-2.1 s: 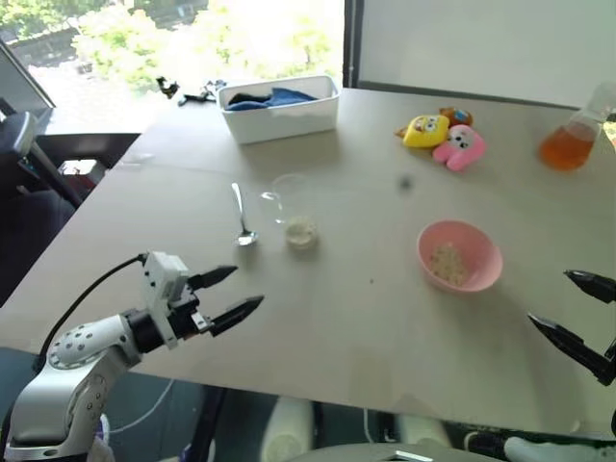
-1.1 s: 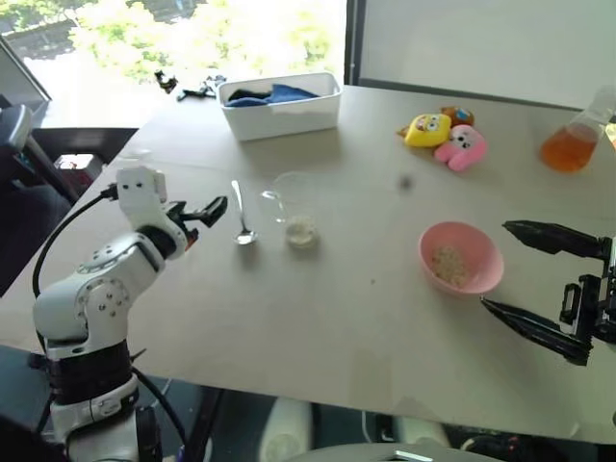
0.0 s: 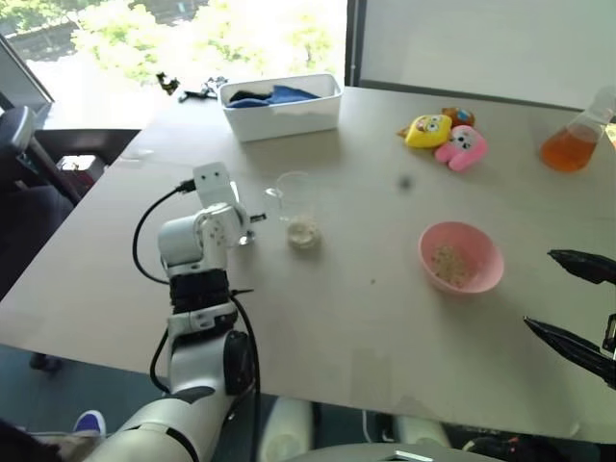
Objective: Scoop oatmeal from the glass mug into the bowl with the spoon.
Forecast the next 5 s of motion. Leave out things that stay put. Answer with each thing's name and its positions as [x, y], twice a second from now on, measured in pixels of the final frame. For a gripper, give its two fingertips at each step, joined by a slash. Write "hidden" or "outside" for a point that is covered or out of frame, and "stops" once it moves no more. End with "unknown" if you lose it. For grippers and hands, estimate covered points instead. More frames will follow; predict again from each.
metal spoon: [242, 216] hidden [335, 75] [345, 77] [356, 77] [454, 80] [479, 83] [481, 89] [446, 95] [412, 113] [392, 144]
glass mug with oatmeal: [294, 211] [294, 211] [294, 211] [294, 211] [294, 211] [294, 211] [296, 205] [298, 209] [328, 185] [359, 163] [373, 159]
left gripper: [234, 218]/[243, 217] [217, 183]/[223, 183] [331, 69]/[338, 78] [339, 76]/[346, 85] [333, 64]/[347, 90] [219, 158]/[249, 172] [252, 190]/[280, 208] [269, 189]/[276, 194] [305, 160]/[312, 165] [338, 132]/[345, 137] [354, 119]/[360, 125]
right gripper: [524, 319]/[548, 253] [497, 239]/[535, 195] [396, 48]/[414, 43] [351, 36]/[364, 31] [370, 41]/[379, 37] [486, 52]/[495, 47] [512, 53]/[521, 49] [512, 61]/[521, 57] [468, 64]/[477, 60] [421, 84]/[429, 80] [389, 123]/[398, 119]

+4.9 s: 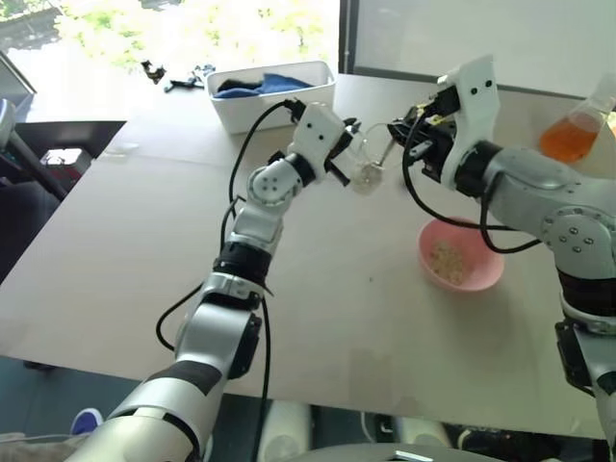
metal spoon: [392, 146] [395, 135] [402, 129] [417, 129] [422, 125] [443, 131] [475, 147] [500, 159] [524, 176] [545, 203] [515, 229]
glass mug with oatmeal: [372, 159] [376, 160] [373, 162] [377, 167] [377, 170] [386, 173] [408, 177] [417, 179] stops
left gripper: [354, 119]/[360, 125] [355, 119]/[361, 125] [353, 122]/[359, 127] [356, 130]/[363, 135] [355, 135]/[361, 140] [366, 138]/[372, 143] [389, 140]/[394, 146] [399, 143]/[405, 149] [404, 145]/[410, 151] [408, 147]/[414, 153] [403, 145]/[409, 151]
right gripper: [388, 126]/[397, 121] [396, 113]/[404, 108] [408, 105]/[417, 100] [427, 104]/[435, 98] [435, 98]/[443, 93] [459, 106]/[467, 101] [502, 125]/[509, 120] [534, 141]/[540, 136] [566, 161]/[571, 155] [592, 191]/[596, 184] [525, 205]/[533, 200]

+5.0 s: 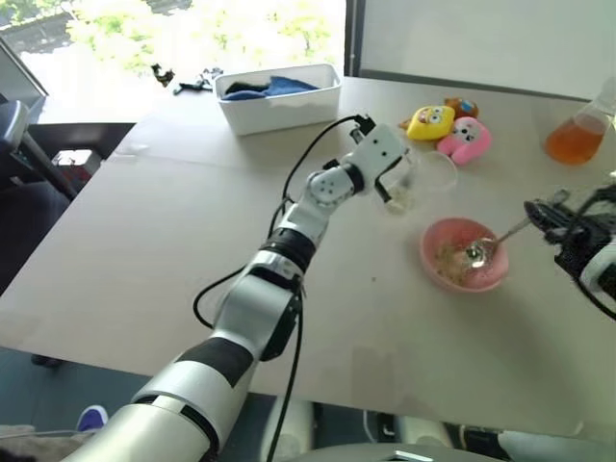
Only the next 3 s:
metal spoon: [515, 229] [476, 214] [437, 198] [399, 184] [325, 176] [299, 181] [297, 183]
glass mug with oatmeal: [421, 181] [410, 182] [400, 183] [385, 181] [314, 186] [290, 192] [288, 195]
left gripper: [403, 145]/[409, 151] [392, 147]/[398, 153] [381, 149]/[387, 155] [363, 151]/[369, 156] [285, 167]/[292, 172] [259, 176]/[270, 181] [250, 186]/[276, 194]
right gripper: [525, 205]/[533, 200] [482, 183]/[501, 177] [440, 161]/[469, 155] [401, 148]/[444, 138] [433, 277]/[471, 233] [453, 309]/[492, 254] [439, 315]/[472, 255]

